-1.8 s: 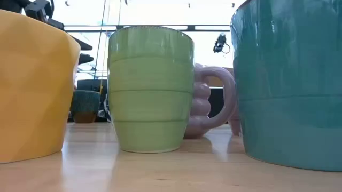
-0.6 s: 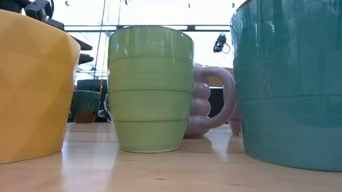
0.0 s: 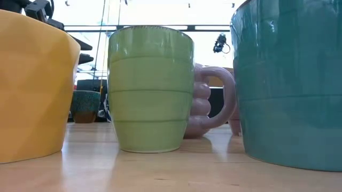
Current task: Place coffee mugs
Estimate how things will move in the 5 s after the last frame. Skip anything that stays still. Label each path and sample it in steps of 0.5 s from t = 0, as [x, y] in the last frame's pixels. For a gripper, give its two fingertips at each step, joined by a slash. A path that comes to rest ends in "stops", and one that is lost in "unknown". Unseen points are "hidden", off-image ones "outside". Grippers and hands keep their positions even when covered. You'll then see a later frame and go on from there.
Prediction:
left gripper: [92, 48]/[94, 59] [92, 48]/[94, 59] [92, 48]/[94, 59] [92, 48]/[94, 59] [93, 33]/[95, 45] [89, 11]/[78, 8] [91, 6]/[79, 0] [95, 6]/[87, 0] [99, 5]/[94, 0] outside outside
right gripper: outside outside outside outside outside outside outside outside [252, 29]/[284, 37] [243, 43]/[276, 51] [232, 57]/[267, 64]

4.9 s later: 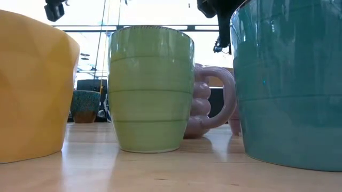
smooth pink mug: [247, 106] [249, 106] [252, 105] [254, 105] [248, 105] [247, 104] [245, 104] [244, 104] [245, 103] [247, 103] [244, 102]
right gripper: [230, 54]/[267, 61] [237, 66]/[268, 73] [243, 79]/[269, 84] [250, 91]/[270, 95] [256, 87]/[255, 92] [250, 78]/[260, 84] [229, 67]/[260, 76] [222, 79]/[250, 87] [217, 89]/[251, 94] [235, 97]/[254, 99] [251, 95]/[247, 97]

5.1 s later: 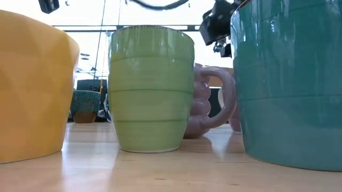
smooth pink mug: [244, 102] [248, 85] [246, 70] [236, 59] [227, 50] [223, 59] [224, 62] stops
right gripper: [254, 95]/[246, 97] [259, 76]/[249, 79] [257, 60]/[247, 64] [246, 50]/[236, 54] [236, 44]/[226, 47] [231, 56]/[222, 57] [234, 59]/[223, 60] [234, 59]/[223, 60] [234, 60]/[223, 60] [233, 59]/[227, 59] [231, 58]/[231, 58]

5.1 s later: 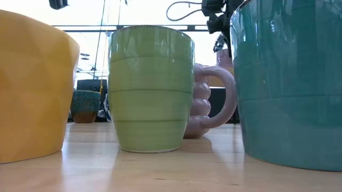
pink bubble-ribbed mug: [196, 101] [196, 101] [196, 101] [196, 101] [196, 101] [196, 101] [197, 101] [206, 100] [220, 87] [244, 49] [257, 21]
right gripper: [230, 58]/[231, 58] [220, 39]/[228, 37] [210, 20]/[225, 16] [200, 3]/[216, 0] [186, 23]/[201, 12] [186, 52]/[179, 51] [191, 77]/[181, 76] [197, 100]/[190, 93] [223, 87]/[209, 83] [248, 53]/[234, 54] outside

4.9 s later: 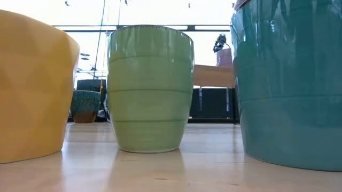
pink bubble-ribbed mug: [257, 21] hidden hidden hidden [252, 53] [253, 53] [253, 53] hidden hidden hidden hidden
right gripper: outside outside [261, 37]/[249, 40] [258, 46]/[246, 48] [257, 51]/[245, 53] [257, 52]/[245, 53] [258, 52]/[244, 53] [261, 51]/[243, 54] [264, 45]/[244, 50] [273, 30]/[253, 36] outside

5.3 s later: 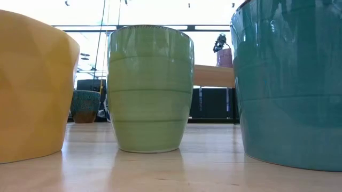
teal mug with white handle: [302, 80] [302, 80] [302, 80] [302, 80] [301, 77] [293, 56] [285, 34] [245, 25] [229, 30] [222, 40] [227, 45]
right gripper: outside outside outside outside outside outside [297, 14]/[273, 21] [246, 13]/[237, 19] [226, 22]/[224, 27] [218, 34]/[220, 38] [223, 42]/[226, 44]

